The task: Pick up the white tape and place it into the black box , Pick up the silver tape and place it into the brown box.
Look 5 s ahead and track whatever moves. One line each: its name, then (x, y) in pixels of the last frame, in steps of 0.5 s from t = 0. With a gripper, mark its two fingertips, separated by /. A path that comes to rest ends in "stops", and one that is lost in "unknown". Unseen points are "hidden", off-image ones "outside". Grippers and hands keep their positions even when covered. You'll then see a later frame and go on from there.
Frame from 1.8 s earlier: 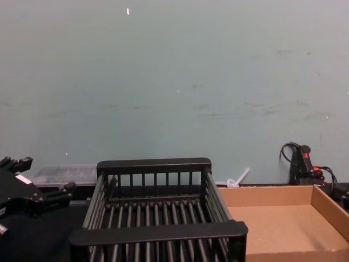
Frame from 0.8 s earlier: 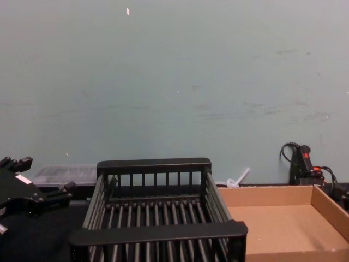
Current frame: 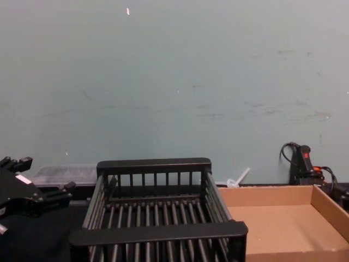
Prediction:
right gripper: (343, 200)/(348, 175) (333, 200)/(348, 175) (331, 221)/(348, 195) outside outside outside outside outside outside outside outside

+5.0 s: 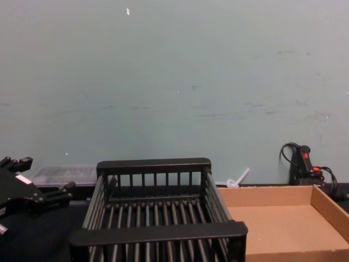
silver tape roll: hidden hidden (317, 220) (301, 191) (286, 196) (284, 201) (284, 221) (284, 226) stops
right gripper: outside outside (322, 205)/(330, 196) (306, 177)/(313, 170) (290, 184)/(297, 178) (286, 188)/(295, 181) (279, 191)/(301, 178) (274, 192)/(307, 176) (273, 192)/(309, 174) (276, 193)/(312, 175) (290, 207)/(324, 185)

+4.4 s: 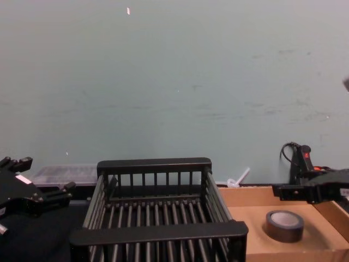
right gripper: (274, 191)/(309, 174) (287, 204)/(321, 183) (293, 222)/(324, 203) (288, 246)/(313, 240) (241, 261)/(264, 258) outside outside outside outside outside outside

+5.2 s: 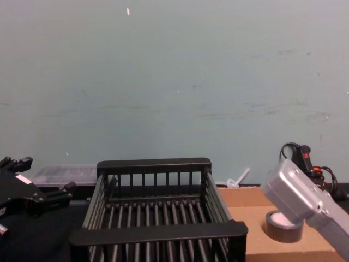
white tape roll: hidden hidden hidden hidden (199, 234) (198, 208) (191, 183) (179, 187) (177, 191) (180, 213) (183, 235)
right gripper: outside outside outside (207, 260)/(213, 254) (206, 227)/(211, 219) (206, 184)/(211, 177) (201, 165)/(207, 159) (189, 172)/(195, 167) (188, 176)/(193, 170) (181, 180)/(199, 167) (173, 183)/(205, 164)

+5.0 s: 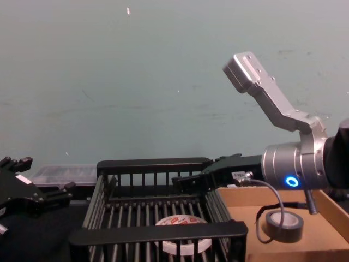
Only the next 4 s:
right gripper: (173, 183)/(205, 164) (173, 183)/(206, 164) (196, 169)/(229, 151) (241, 162)/(275, 147) (288, 176)/(324, 156) (304, 189)/(344, 168) (304, 193)/(345, 174) stops

